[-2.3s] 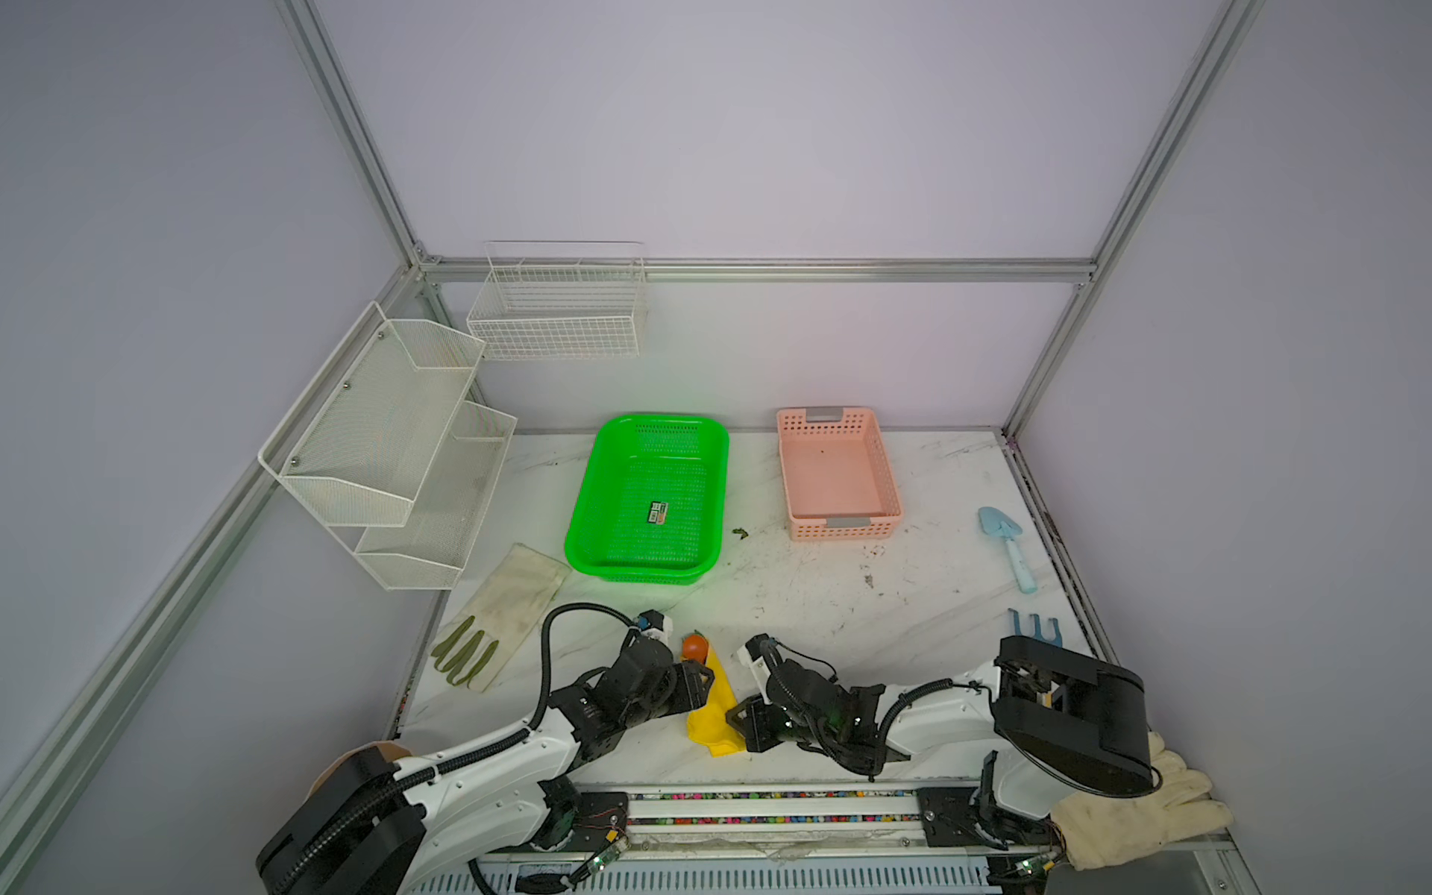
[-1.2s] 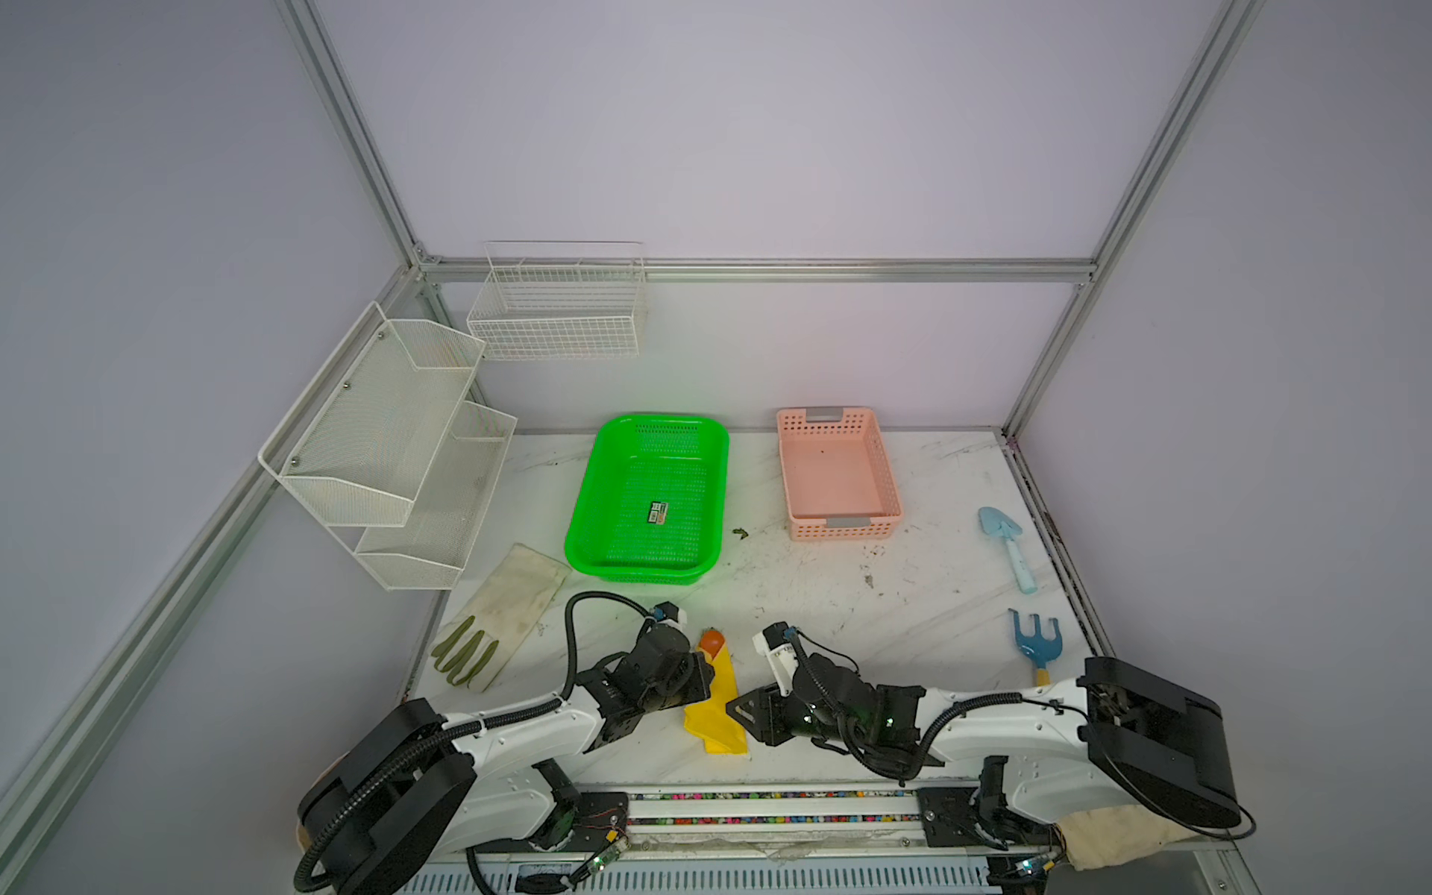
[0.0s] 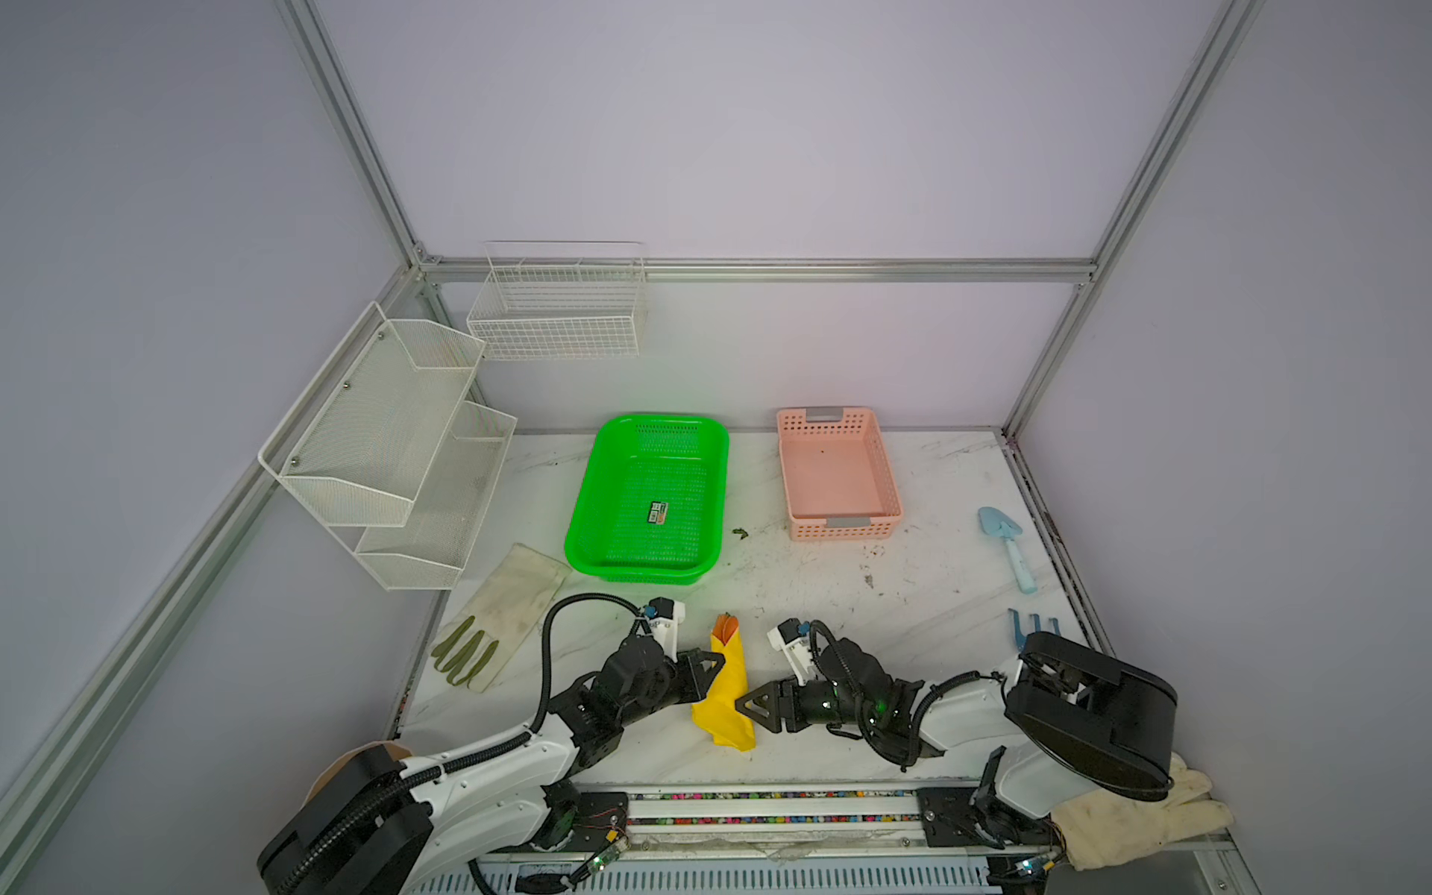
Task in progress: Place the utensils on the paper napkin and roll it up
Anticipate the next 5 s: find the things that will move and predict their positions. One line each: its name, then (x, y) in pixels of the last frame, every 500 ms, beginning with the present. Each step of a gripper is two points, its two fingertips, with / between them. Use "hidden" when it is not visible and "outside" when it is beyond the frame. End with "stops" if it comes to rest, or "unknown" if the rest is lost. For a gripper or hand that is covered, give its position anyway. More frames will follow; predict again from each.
yellow paper napkin: (725, 691) (727, 688) (729, 682) (729, 682) (729, 682) (732, 682) (734, 680) (736, 666) (739, 651) (743, 638) (745, 632)
orange plastic spoon: (725, 669) (727, 664) (729, 660) (731, 659) (732, 658) (734, 657) (736, 653) (740, 640) (743, 628) (747, 615) (750, 609)
robot's left gripper: (721, 659)/(721, 659) (725, 654)/(726, 654) (727, 648)/(727, 648) (729, 650)/(730, 650) (731, 648)/(731, 648) (734, 649)/(734, 649) (732, 644)/(739, 644) (693, 648)/(717, 649) (705, 633)/(729, 638) (721, 632)/(746, 638) (722, 627)/(747, 632)
robot's right gripper: (737, 705)/(753, 699) (729, 699)/(741, 693) (736, 686)/(748, 681) (728, 690)/(735, 684) (727, 690)/(735, 684) (725, 689)/(727, 686) (726, 685)/(727, 684) (728, 674)/(729, 674) (727, 655)/(730, 654) (731, 642)/(733, 641) (733, 635)/(735, 634)

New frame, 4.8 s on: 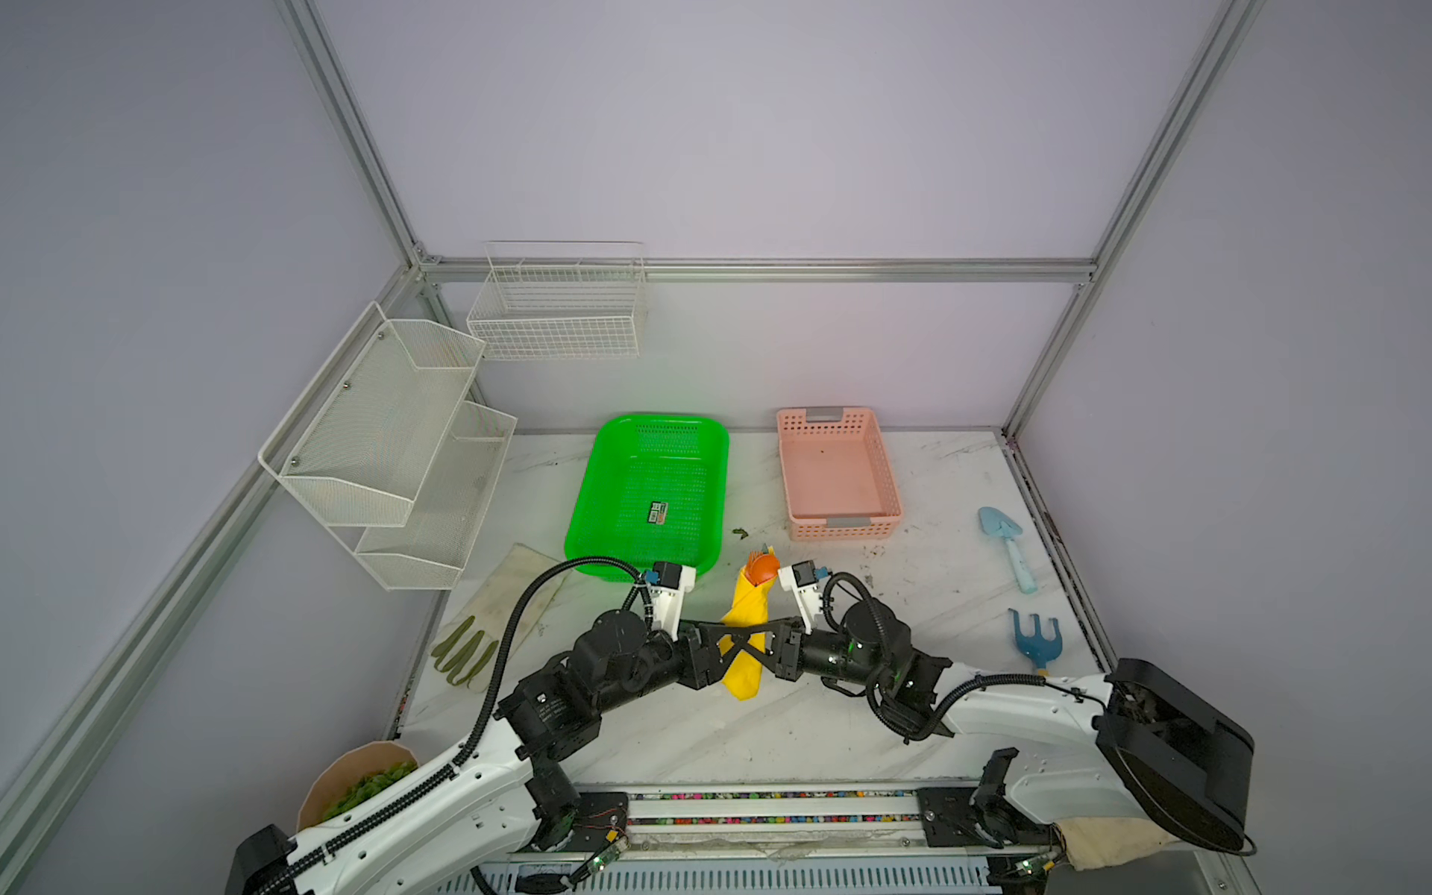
robot's left gripper: (726, 628)/(748, 633) (715, 630)/(743, 634) (703, 624)/(732, 627) (728, 624)/(738, 626) (735, 621)/(735, 621) (731, 615)/(732, 616) stops

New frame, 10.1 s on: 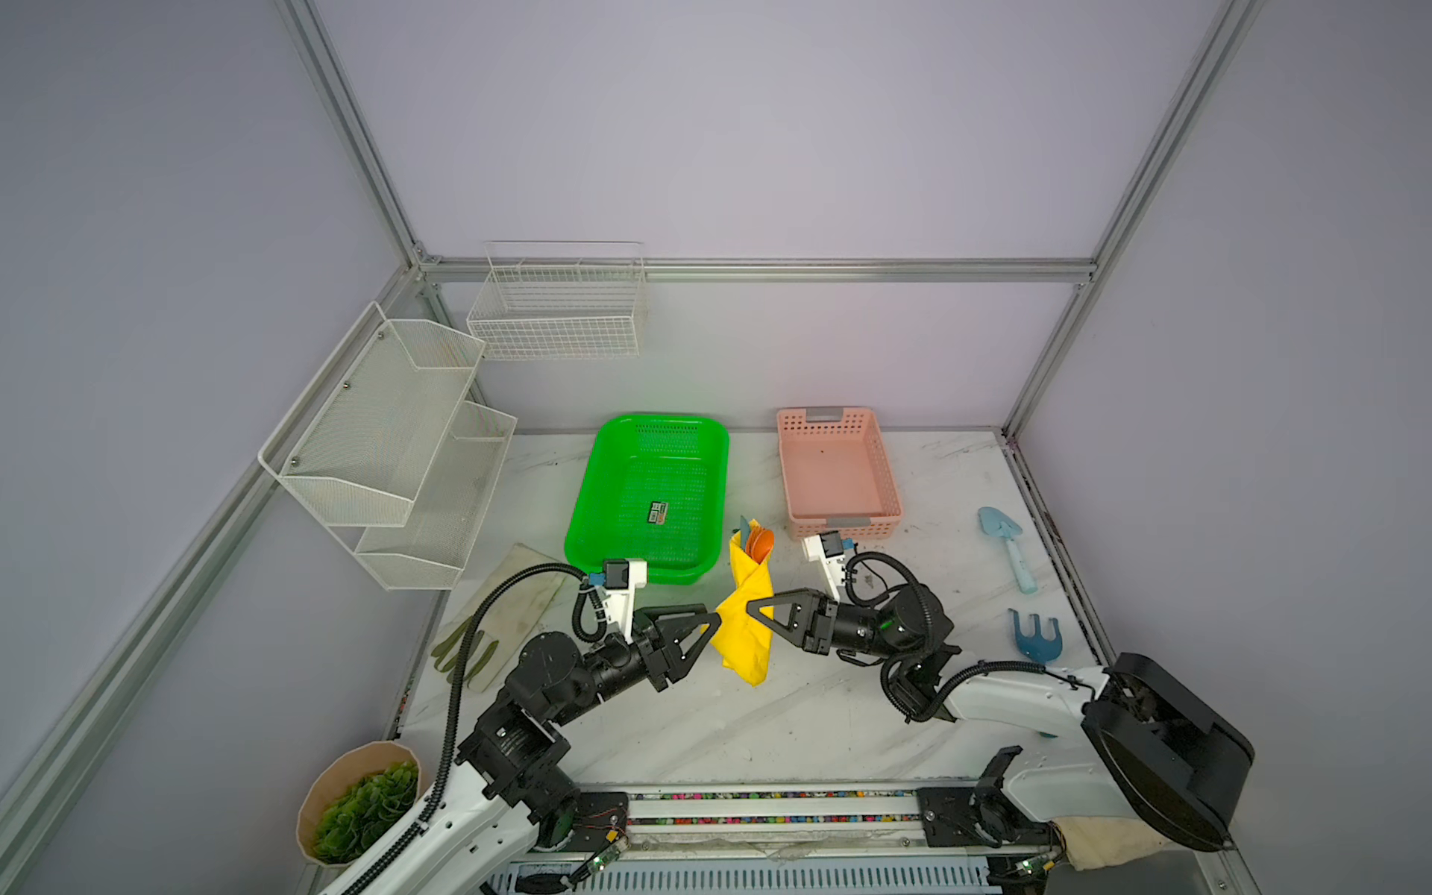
robot's left gripper: (706, 608)/(719, 618) (732, 598)/(749, 610) (736, 596)/(757, 607) (734, 594)/(758, 605) (745, 598)/(762, 606) (756, 604)/(760, 606) (749, 608)/(752, 609) (756, 612)/(758, 614) (766, 616)/(768, 618) stops
robot's right gripper: (748, 607)/(748, 605) (748, 597)/(749, 596) (752, 592)/(753, 591) (754, 589)/(754, 588) (755, 588)/(755, 586) (756, 589)/(756, 588) (757, 594)/(757, 584) (757, 609)/(752, 589) (746, 597)/(743, 590) (746, 594)/(741, 585) (744, 578)/(743, 575)

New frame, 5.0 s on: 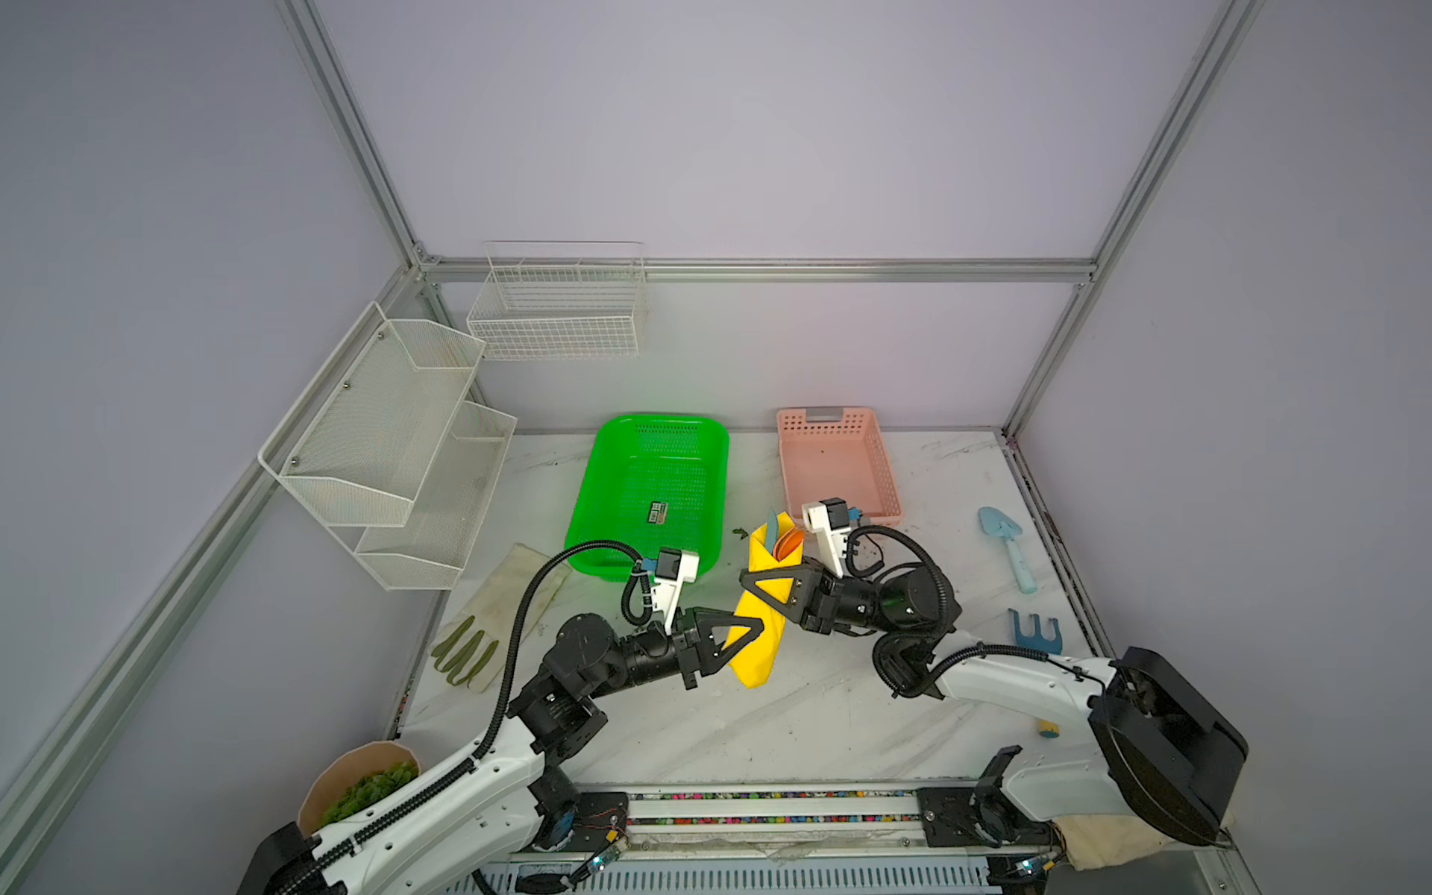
robot's left gripper: (761, 623)/(761, 624) (760, 623)/(760, 624) (761, 621)/(762, 623) (763, 620)/(764, 622) (765, 619)/(766, 620) (751, 612)/(759, 628) (691, 586)/(721, 605) (740, 587)/(758, 599) stops

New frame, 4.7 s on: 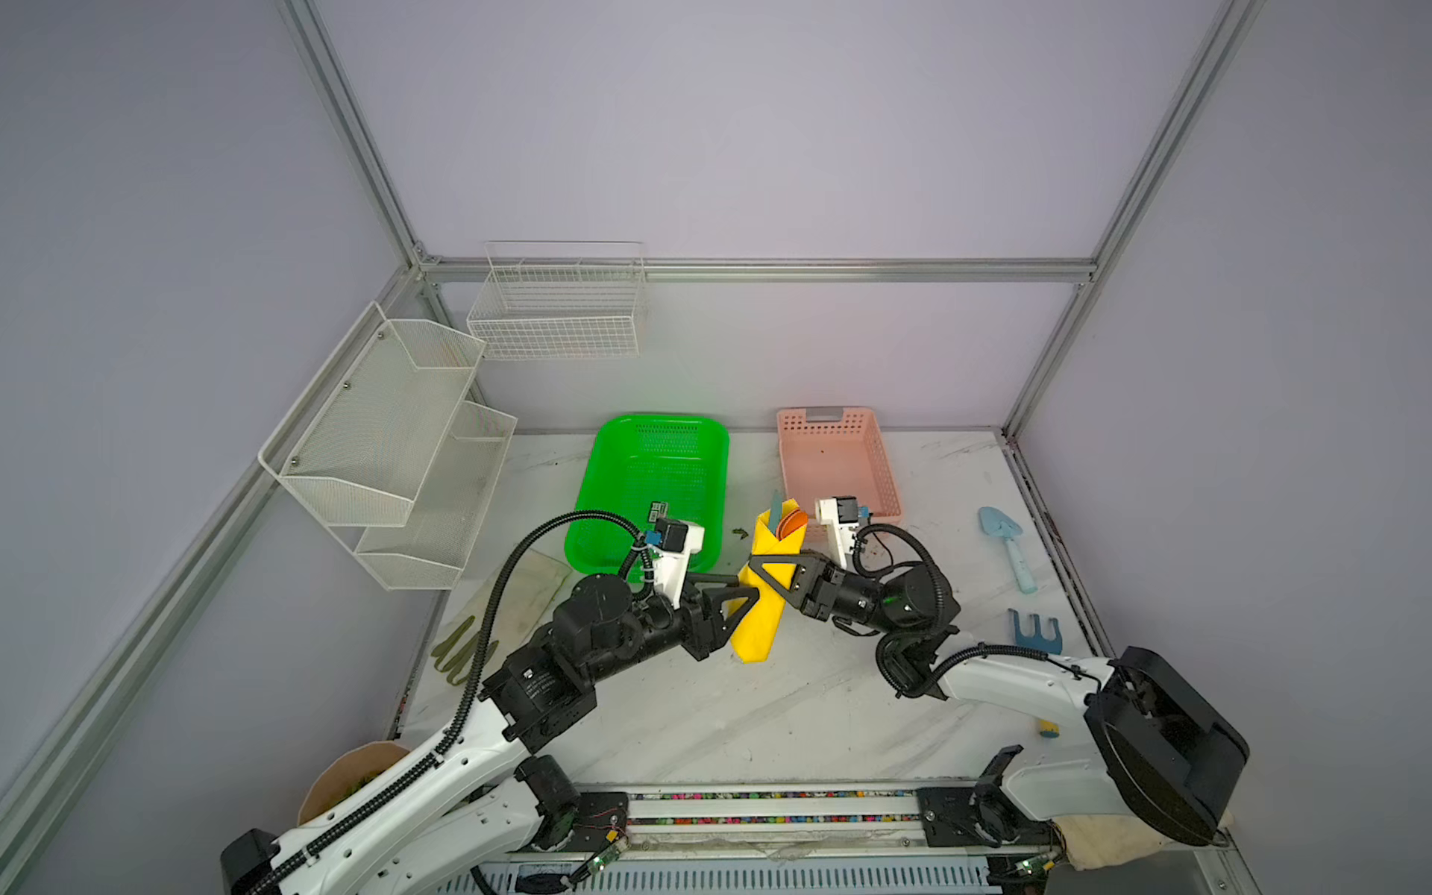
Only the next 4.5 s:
robot's left gripper: (739, 581)/(758, 593) (750, 584)/(765, 594) (755, 585)/(767, 594) (759, 586)/(773, 596) (764, 589)/(770, 593) (766, 592)/(769, 594) (761, 588)/(763, 590) (768, 584)/(770, 587) stops

